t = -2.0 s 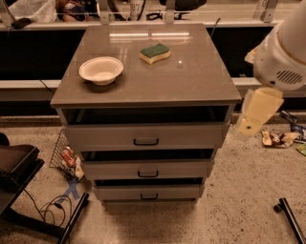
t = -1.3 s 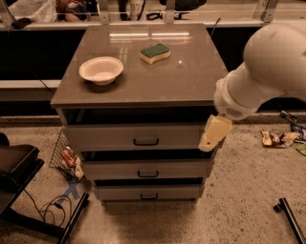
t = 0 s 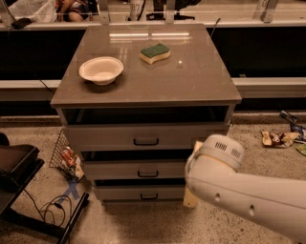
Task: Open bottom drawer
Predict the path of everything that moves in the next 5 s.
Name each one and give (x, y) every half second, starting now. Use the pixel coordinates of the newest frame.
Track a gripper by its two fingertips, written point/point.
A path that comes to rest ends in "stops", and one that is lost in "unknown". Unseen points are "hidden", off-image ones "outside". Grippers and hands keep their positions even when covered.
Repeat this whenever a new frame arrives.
robot gripper with yellow fingers: (189, 205)/(197, 142) (189, 208)/(198, 147) (189, 211)/(198, 152) (199, 221)/(204, 167) (208, 230)/(210, 178) (203, 230)/(205, 180) (189, 235)/(190, 187) (183, 233)/(183, 188) (178, 228)/(178, 186) (175, 222)/(174, 183) (172, 216)/(170, 180)

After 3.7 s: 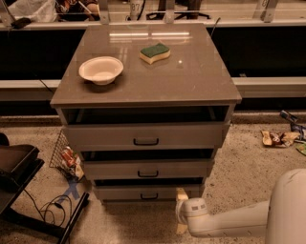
robot gripper with yellow fingers: (180, 233)/(180, 189) (177, 226)/(176, 185) (174, 220)/(172, 182) (171, 215)/(169, 179) (173, 215)/(171, 179) (173, 213)/(173, 183) (173, 204)/(174, 184) (173, 199)/(174, 185) stops

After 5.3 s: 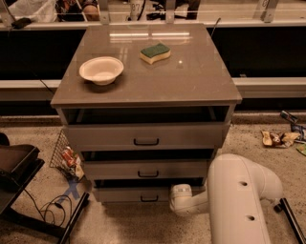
grey drawer with black handle: (149, 192) (149, 192) (149, 193) (149, 195) (149, 196) (149, 197) (149, 198) (149, 200) (149, 202) (149, 205) (149, 208)
robot gripper with yellow fingers: (174, 197)/(174, 186) (174, 197)/(174, 187) (175, 198)/(175, 189) (176, 199)/(176, 192) (176, 201)/(176, 194) (177, 203)/(177, 196) (178, 204)/(178, 198) (179, 207)/(179, 201) (181, 212)/(181, 207) (184, 218)/(184, 213) (186, 224)/(186, 219)

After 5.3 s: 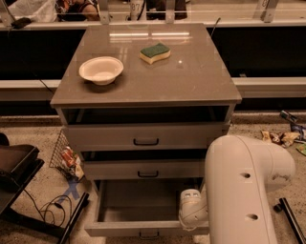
grey drawer with black handle: (149, 208) (149, 208) (149, 208) (149, 208) (149, 208) (149, 208) (149, 208) (149, 209) (149, 212) (149, 214) (149, 218)
robot gripper with yellow fingers: (186, 224)/(186, 217) (186, 226)/(186, 206) (186, 227)/(186, 196) (186, 223)/(186, 188) (187, 215)/(187, 181) (187, 215)/(190, 188) (185, 218)/(188, 201) (184, 222)/(186, 215) (185, 228)/(185, 224) (187, 232)/(187, 228) (189, 237)/(189, 234)

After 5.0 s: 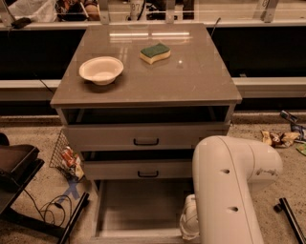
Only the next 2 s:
robot gripper with yellow fingers: (189, 237)/(189, 234) (186, 238)/(186, 234) (185, 238)/(185, 234) (185, 239)/(185, 227) (185, 242)/(185, 217)

